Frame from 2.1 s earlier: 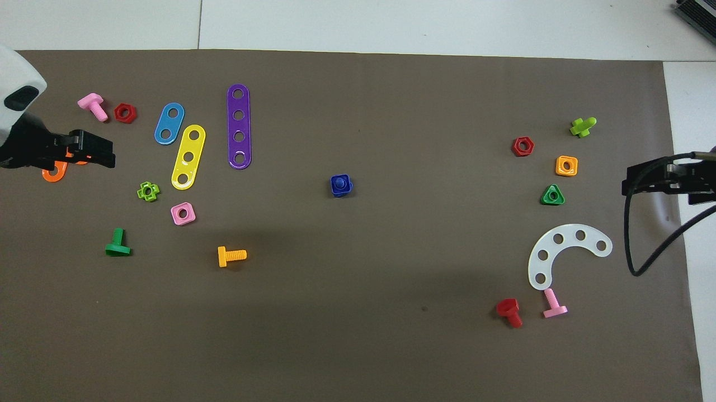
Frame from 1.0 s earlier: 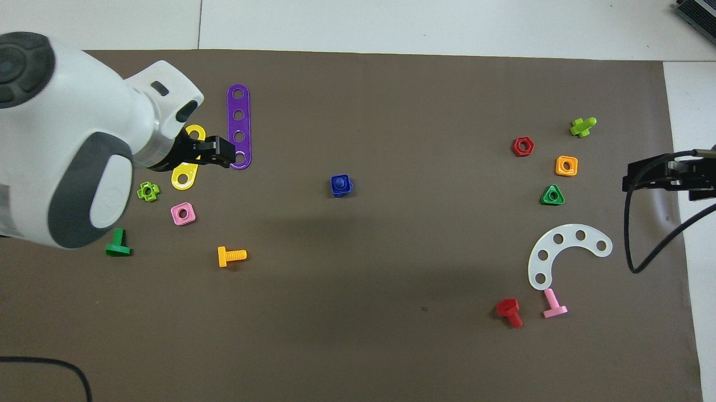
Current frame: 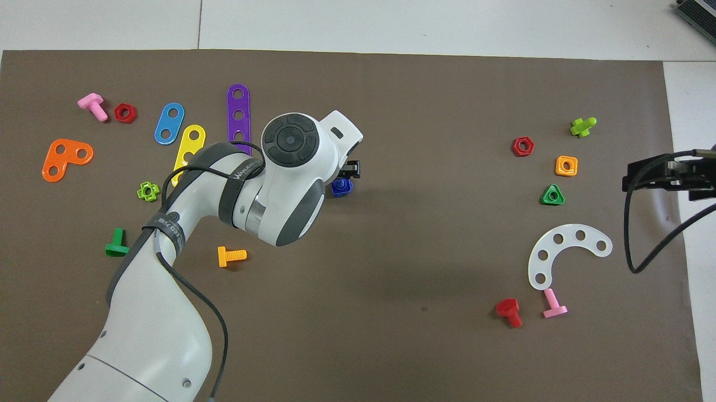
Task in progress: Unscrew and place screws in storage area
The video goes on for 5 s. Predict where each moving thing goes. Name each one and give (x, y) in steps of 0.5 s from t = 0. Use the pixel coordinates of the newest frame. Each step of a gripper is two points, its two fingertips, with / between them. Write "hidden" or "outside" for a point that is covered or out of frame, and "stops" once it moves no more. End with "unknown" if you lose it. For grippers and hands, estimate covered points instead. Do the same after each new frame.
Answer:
blue square nut: (340, 184) (340, 184) hidden hidden hidden hidden hidden hidden (286, 152) (237, 167) (221, 185)
robot's left gripper: (346, 172)/(310, 173) (352, 178)/(320, 178) (353, 183)/(324, 183) (352, 185)/(326, 185) (354, 188)/(330, 188) (352, 188)/(332, 188) (351, 188)/(332, 188) (354, 183)/(334, 183) (330, 164)/(309, 166) (235, 165)/(214, 164) (229, 187)/(203, 184)

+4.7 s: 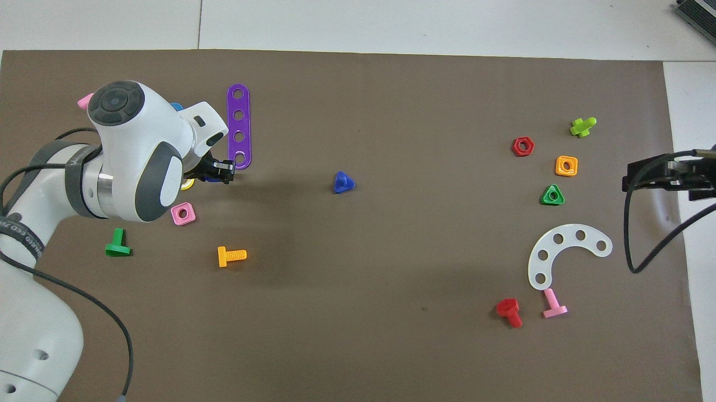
blue square nut: (214, 174) (224, 189) stops
blue triangular-head screw: (342, 183) (342, 183) (342, 183) hidden hidden hidden hidden (465, 142) (509, 174) (517, 189) (516, 191)
robot's left gripper: (225, 176)/(205, 175) (230, 182)/(193, 178) (166, 166)/(120, 166) (111, 193)/(54, 193) (96, 196)/(37, 197) (94, 191)/(35, 193) stops
robot's right gripper: (691, 192)/(628, 184) (659, 175)/(598, 169) (466, 158)/(419, 148) (363, 175)/(322, 170) (353, 179)/(326, 177) (351, 184)/(334, 183) (345, 180)/(338, 180) (434, 137)/(425, 135) (525, 174)/(517, 173) (523, 193)/(514, 192) (560, 171)/(519, 166)

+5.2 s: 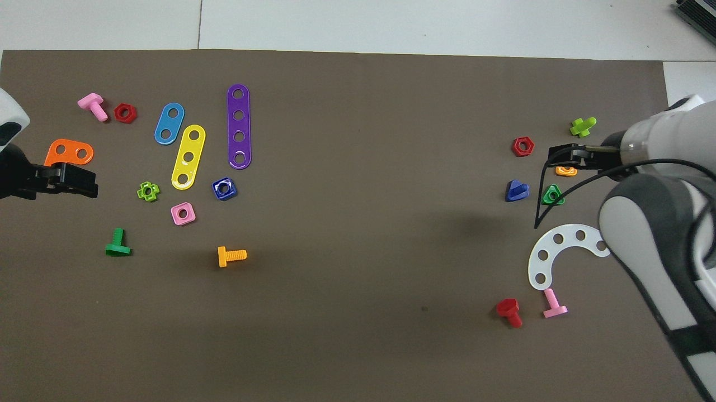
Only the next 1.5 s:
robot's right gripper: (600, 168)/(553, 162) (692, 199)/(630, 189) stops

